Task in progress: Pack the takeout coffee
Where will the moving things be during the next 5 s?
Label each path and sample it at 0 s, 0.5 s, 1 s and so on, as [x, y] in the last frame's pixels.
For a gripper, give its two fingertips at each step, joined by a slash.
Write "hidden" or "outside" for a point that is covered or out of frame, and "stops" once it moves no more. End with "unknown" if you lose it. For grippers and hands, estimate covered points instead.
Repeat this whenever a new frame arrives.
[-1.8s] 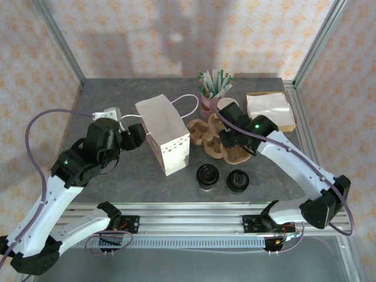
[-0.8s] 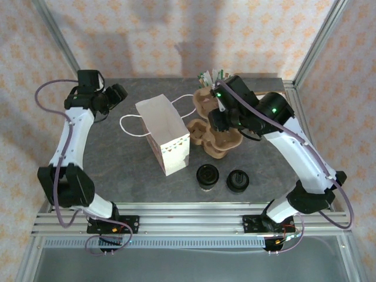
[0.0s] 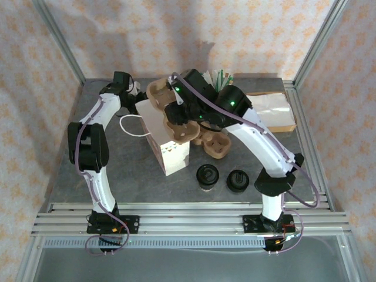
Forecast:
brown pulp cup carrier: [173, 110] [166, 110] [164, 114] [167, 127] [168, 131] [167, 128] [167, 129] [167, 132] [167, 134] [167, 136] [168, 138]
white paper bag with handles: [164, 134] [167, 137] [169, 144] [169, 145] stops
robot's left gripper: [146, 109]/[155, 103] [152, 117]/[161, 111] [151, 127]/[160, 121] [147, 124]/[157, 118] [143, 122]/[153, 116] stops
robot's right gripper: [170, 113]/[178, 109] [163, 111]/[172, 108] [162, 115]/[170, 112] [163, 128]/[171, 124] [164, 132]/[172, 128] [163, 127]/[171, 123] [162, 127]/[169, 123] [164, 130]/[171, 126] [165, 133]/[172, 129] [165, 134]/[172, 130] [168, 136]/[175, 132]

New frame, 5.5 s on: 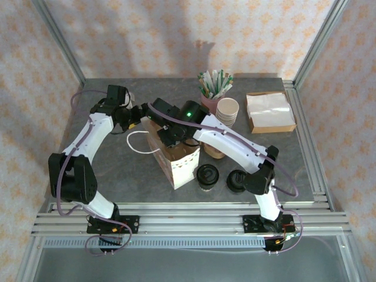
robot's left gripper: [135, 123]/[152, 114] [119, 95]/[140, 95] [129, 107]/[146, 114] [136, 113]/[152, 120] [134, 112]/[151, 119] [134, 112]/[151, 119] [134, 110]/[151, 116] [133, 106]/[152, 110] [130, 101]/[149, 102] [128, 103]/[148, 102] [129, 108]/[148, 107]
robot's right gripper: [169, 140]/[176, 136] [169, 139]/[175, 136] [170, 143]/[177, 139] [171, 145]/[177, 141] [171, 145]/[177, 142] [171, 146]/[178, 143] [172, 147]/[179, 143] [172, 148]/[178, 145] [171, 150]/[177, 147] [171, 151]/[177, 148] [171, 148]/[177, 145]

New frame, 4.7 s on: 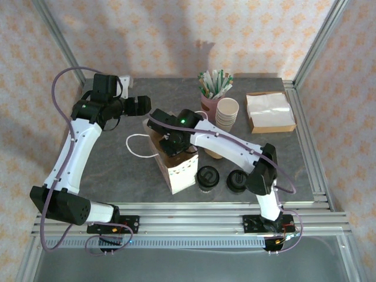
robot's left gripper: [129, 105]/[148, 104] [130, 111]/[149, 109] [130, 114]/[149, 112] [130, 115]/[149, 112] [126, 113]/[145, 110] [121, 112]/[141, 109] stops
robot's right gripper: [172, 151]/[177, 148] [170, 145]/[176, 142] [169, 148]/[175, 145] [170, 151]/[175, 148] [172, 155]/[176, 152] [173, 158]/[178, 155] [174, 160]/[179, 157] [176, 162]/[180, 160] [175, 165]/[180, 163] stops

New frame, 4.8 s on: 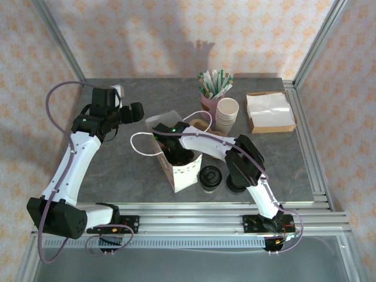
robot's right gripper: [176, 167]/[181, 165] [174, 167]/[182, 164] [169, 159]/[179, 156] [170, 162]/[177, 159] [168, 161]/[179, 157] [163, 146]/[175, 142] [164, 135]/[173, 132] [170, 136]/[177, 133] [181, 129]/[185, 128] [234, 130]/[246, 128] [219, 174]/[235, 168]

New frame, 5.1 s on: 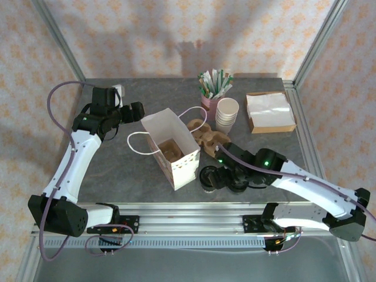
coffee cup with black lid: [210, 179] [210, 179] [210, 179] [210, 179] [210, 179] [210, 179] [210, 179] [211, 178] [217, 168] [227, 146] [214, 127]
robot's right gripper: [215, 178]/[231, 171] [205, 180]/[221, 171] [203, 181]/[219, 172] [204, 179]/[220, 170] [204, 179]/[220, 169] [204, 179]/[220, 170] [204, 179]/[219, 170] [205, 179]/[218, 171] [212, 171]/[227, 165] [226, 149]/[243, 144] [218, 128]/[235, 121]

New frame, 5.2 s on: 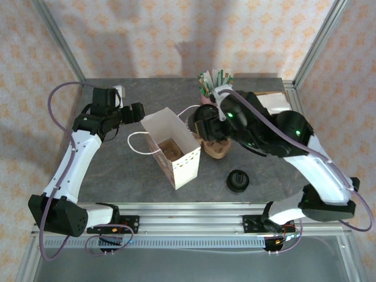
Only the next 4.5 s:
coffee cup with black lid: [203, 120] [172, 129] [173, 136] [175, 142] [175, 146] [174, 147] [173, 147] [175, 146] [176, 146] [175, 149]
robot's right gripper: [201, 123]/[218, 115] [167, 131]/[183, 123] [168, 138]/[183, 130] [168, 142]/[182, 134] [169, 145]/[183, 137] [167, 147]/[180, 140] [168, 146]/[181, 139] [169, 144]/[182, 137] [170, 144]/[184, 137] [170, 148]/[183, 141]

